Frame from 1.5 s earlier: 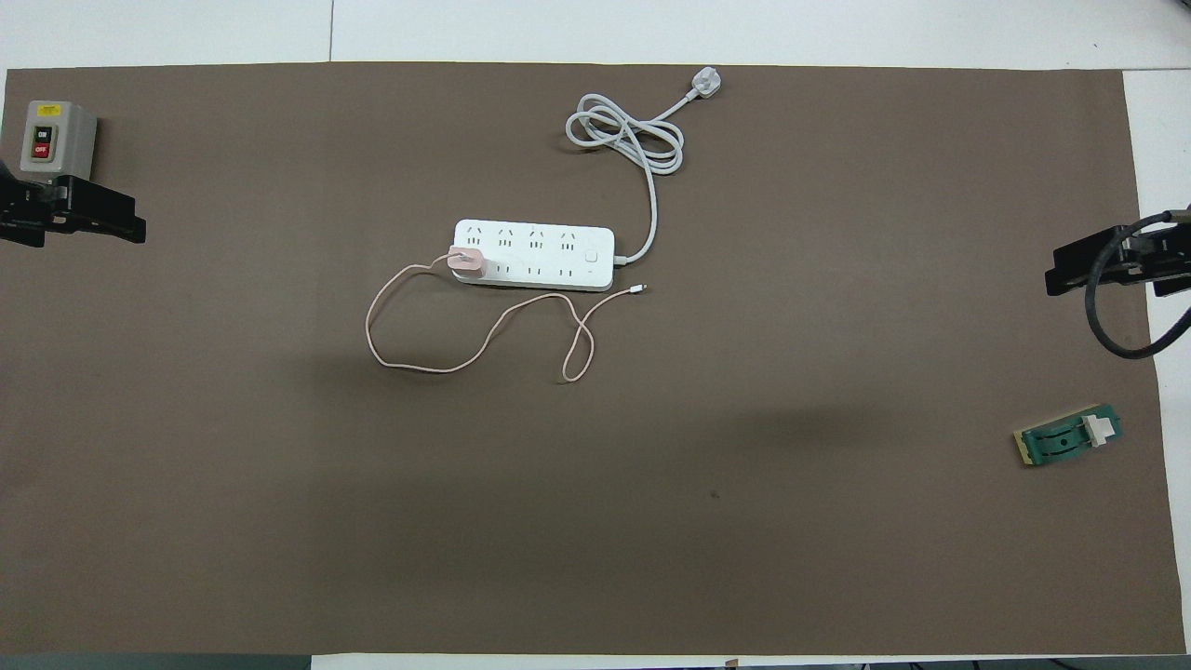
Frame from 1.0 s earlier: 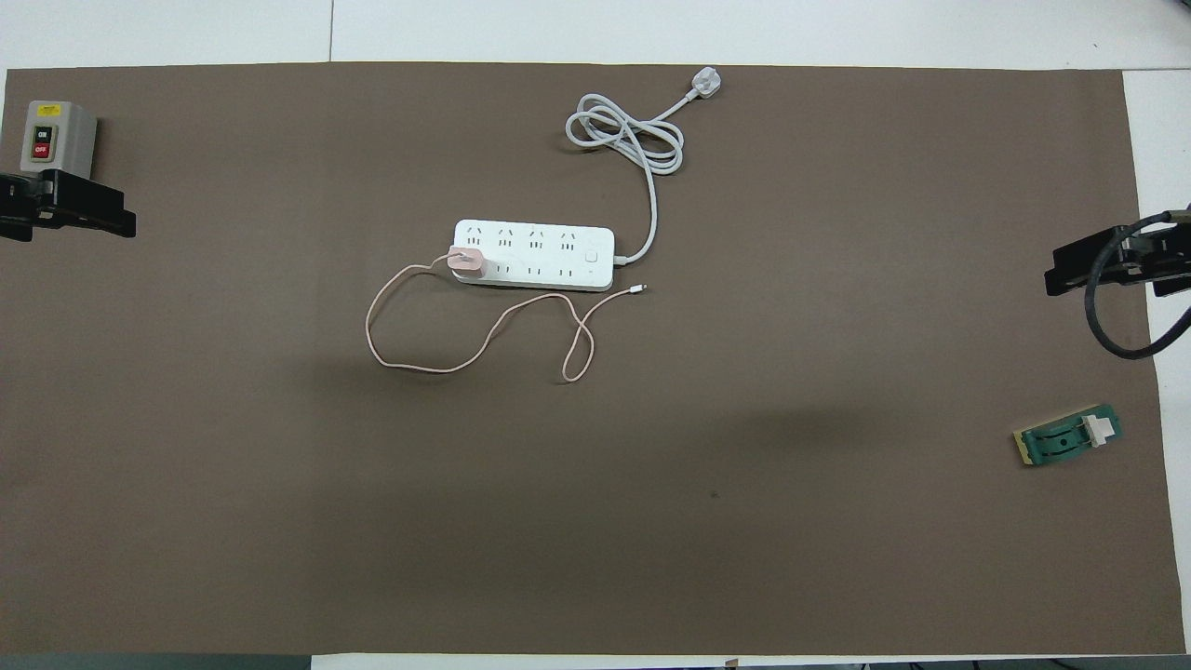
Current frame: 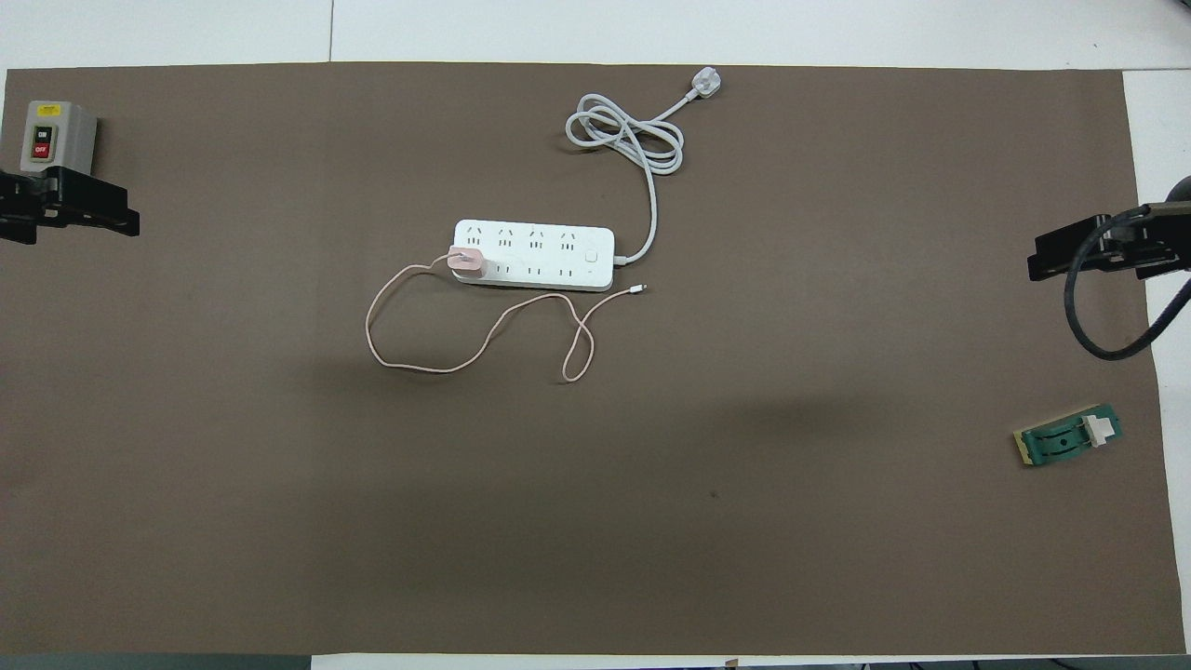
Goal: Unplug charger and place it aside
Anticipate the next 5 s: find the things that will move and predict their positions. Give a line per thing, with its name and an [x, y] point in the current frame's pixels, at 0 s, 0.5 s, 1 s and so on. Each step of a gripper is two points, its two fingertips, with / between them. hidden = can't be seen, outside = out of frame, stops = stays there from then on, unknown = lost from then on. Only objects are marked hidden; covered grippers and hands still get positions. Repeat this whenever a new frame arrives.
robot's left gripper: [128, 224]/[31, 233] [134, 219]/[36, 229] [138, 207]/[43, 239] [160, 210]/[72, 256] [186, 197]/[127, 274] [255, 206]/[212, 283] [327, 177]/[311, 257] [410, 188]/[403, 261] [452, 204]/[448, 273] [468, 221]/[463, 287] [462, 221]/[458, 286]
robot's right gripper: [1139, 265]/[1038, 267] [1078, 280]/[986, 246] [903, 323]/[847, 242] [764, 301]/[746, 217] [694, 299]/[693, 219] [657, 306]/[662, 237] [639, 294]/[644, 225] [605, 288]/[611, 222] [590, 298]/[594, 235] [591, 297]/[591, 234] [593, 280]/[593, 215]

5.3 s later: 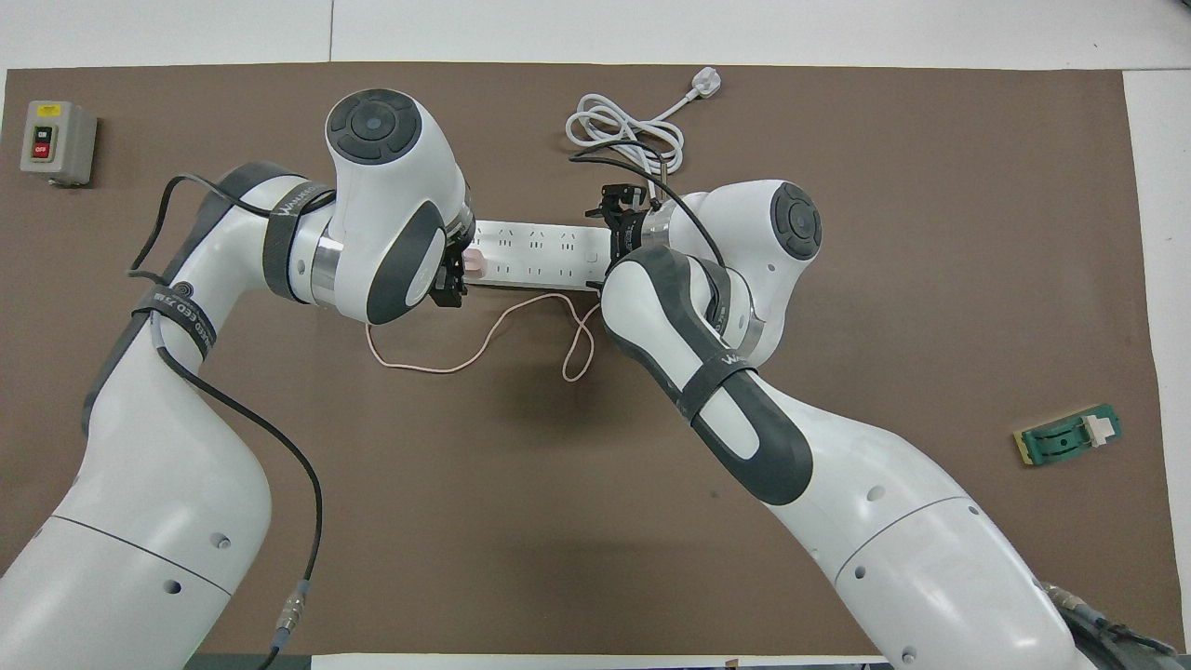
robot's left gripper: [462, 224]/[458, 286] [464, 226]/[460, 283] [464, 228]/[461, 283] [464, 226]/[461, 285] [465, 227]/[461, 287] [465, 227]/[461, 287] [466, 229]/[461, 288] [466, 233]/[462, 287] [467, 241]/[465, 281] [468, 253]/[467, 273] [468, 253]/[467, 273]

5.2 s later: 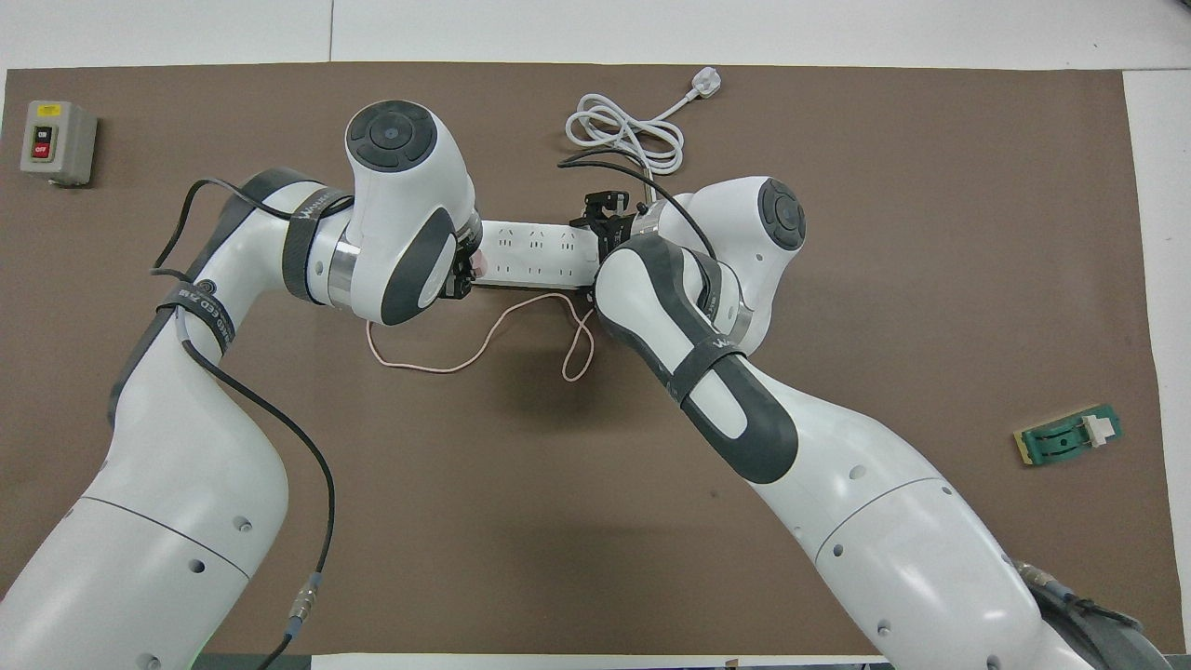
pink charger with cable: [467, 262] [435, 245] [428, 242] [341, 218] [170, 206] [111, 235] [161, 273] [203, 323] [228, 367] [235, 373] [253, 369]
robot's left gripper: [468, 253]/[467, 273] [439, 235]/[435, 258] [429, 235]/[420, 259] [368, 206]/[350, 226] [178, 195]/[152, 209] [121, 232]/[102, 237] [167, 269]/[156, 269] [229, 327]/[222, 324] [243, 366]/[237, 363] [249, 373]/[243, 371] [241, 370]/[221, 366]
robot's right gripper: [580, 287]/[575, 226] [580, 287]/[575, 226] [581, 288]/[576, 226] [584, 287]/[575, 225] [645, 236]/[623, 166] [778, 221]/[734, 148] [972, 214]/[910, 157] [1019, 235]/[929, 211] [1014, 302]/[919, 282] [1053, 298]/[960, 296] [1053, 286]/[959, 285]

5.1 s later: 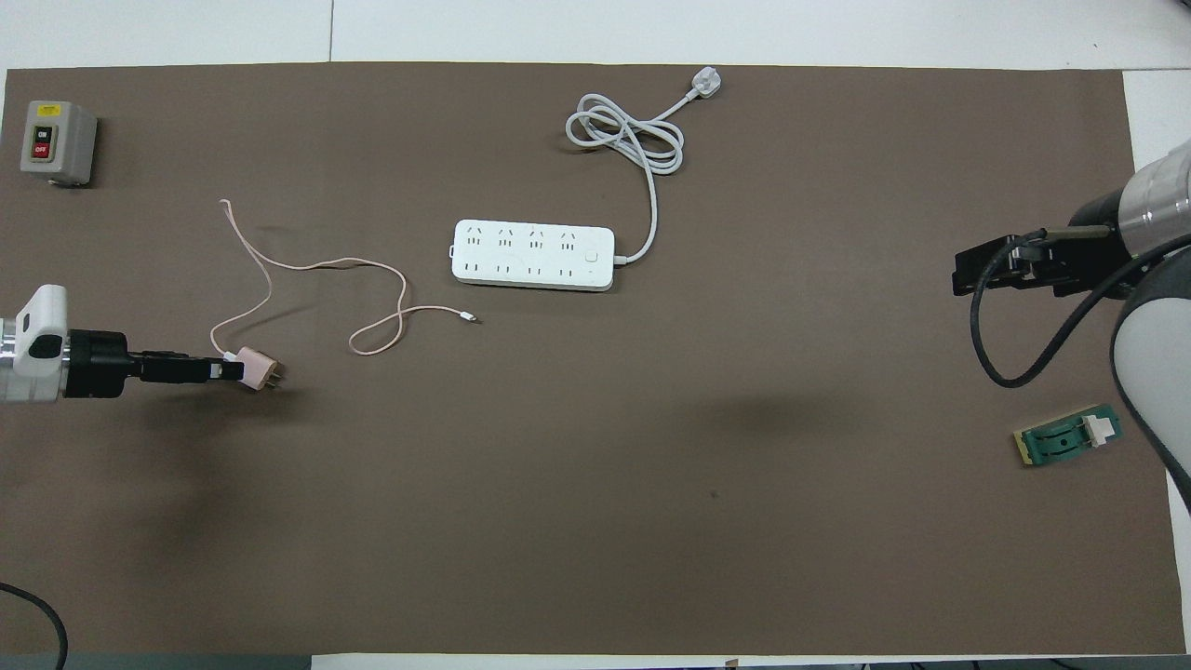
robot's left gripper: [238, 368]/[219, 364] [105, 324]/[71, 334] [62, 253]/outside [122, 209]/[28, 240] [114, 216]/[15, 244] [117, 216]/[18, 245] [124, 248]/[25, 277] [143, 266]/[42, 289] [147, 282]/[46, 289] stops
robot's right gripper: [1053, 284]/[959, 283] [1090, 279]/[996, 274] [1072, 276]/[978, 275] [1136, 264]/[1038, 255] [1153, 256]/[1055, 248] [1154, 267]/[1056, 259] stops

